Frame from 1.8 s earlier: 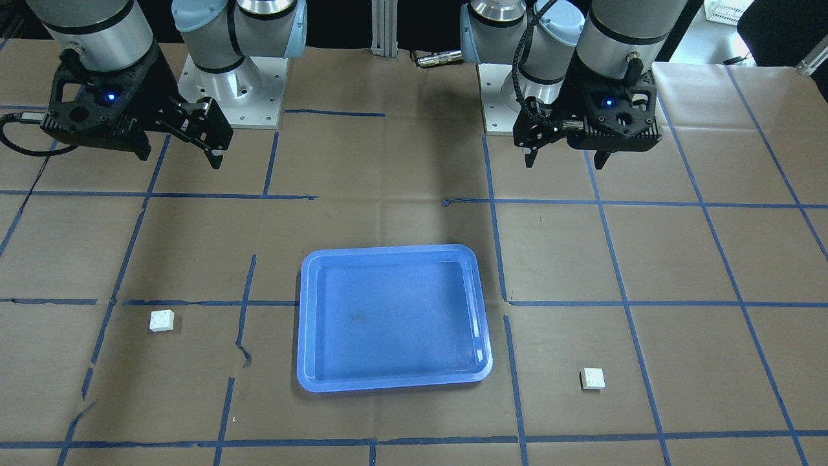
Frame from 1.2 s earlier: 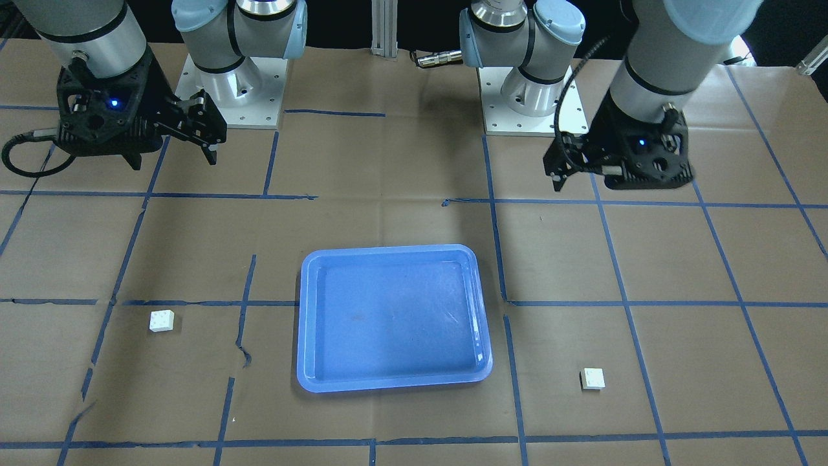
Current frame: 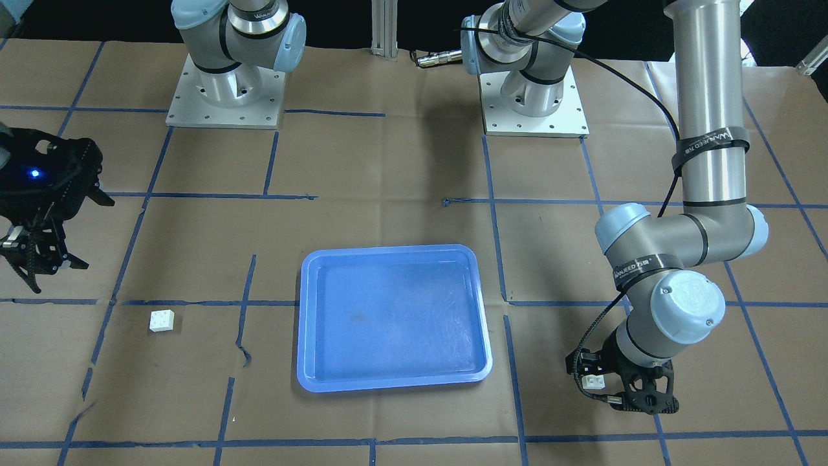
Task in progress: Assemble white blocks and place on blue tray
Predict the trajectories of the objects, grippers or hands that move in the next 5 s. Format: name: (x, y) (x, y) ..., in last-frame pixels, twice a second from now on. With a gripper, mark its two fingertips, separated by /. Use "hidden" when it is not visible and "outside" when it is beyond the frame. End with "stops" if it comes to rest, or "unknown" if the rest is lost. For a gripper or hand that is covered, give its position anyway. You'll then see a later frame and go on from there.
white block: (593, 379) hidden hidden hidden (424, 305) (410, 308) stops
white block: (162, 320) (162, 320) (162, 320) (162, 320) (162, 320) (162, 320) (160, 323) (185, 315) (211, 307) (291, 303) (364, 301)
robot's left gripper: (623, 378)/(575, 375) (606, 381)/(583, 379) (583, 385)/(564, 377) (487, 339)/(475, 323) (422, 309)/(420, 292) (406, 317)/(406, 299) (404, 318)/(404, 278) (447, 241)/(435, 196) (518, 174)/(473, 141) (581, 168)/(518, 159) (596, 167)/(534, 169)
robot's right gripper: (109, 208)/(84, 265) (112, 247)/(100, 303) (135, 292)/(127, 344) (150, 308)/(147, 356) (161, 296)/(158, 342) (163, 300)/(161, 337) (161, 314)/(159, 334) (152, 313)/(148, 332) (209, 299)/(206, 319) (303, 288)/(301, 307) (368, 294)/(366, 312)

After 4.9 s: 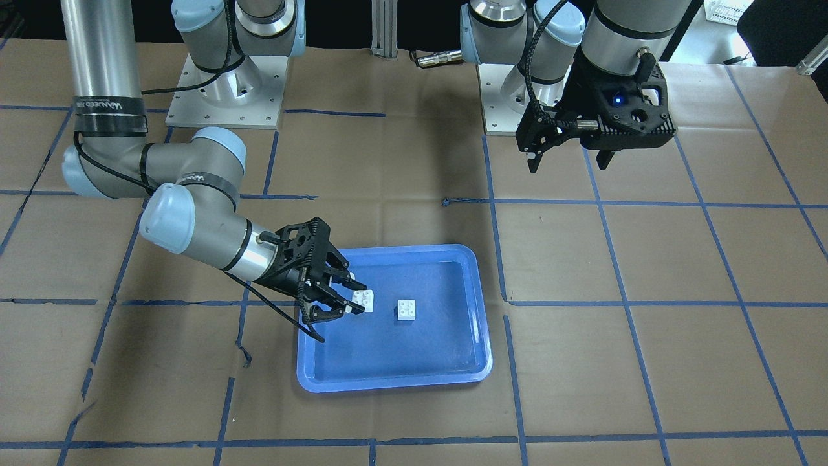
white block: (362, 300) (371, 302) (379, 304) (380, 310) (383, 312) (385, 313) stops
robot's right gripper: (361, 292)/(359, 311) (379, 301)/(377, 318) (381, 296)/(380, 313) (382, 300)/(380, 317) (385, 303)/(382, 320) (386, 304)/(384, 321) (391, 306)/(389, 323) stops

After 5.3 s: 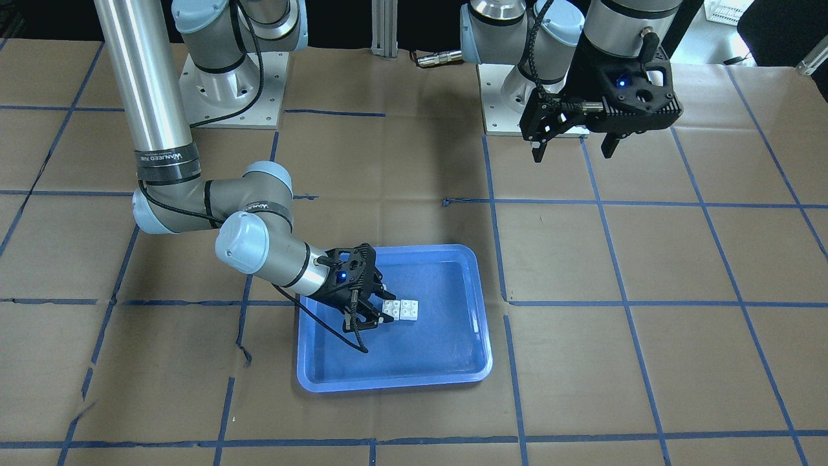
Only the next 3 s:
robot's right gripper: (393, 300)/(391, 319) (393, 295)/(390, 323) (389, 288)/(380, 333) (357, 277)/(336, 323) (292, 263)/(251, 305) (239, 222)/(177, 240) (238, 165)/(170, 164)

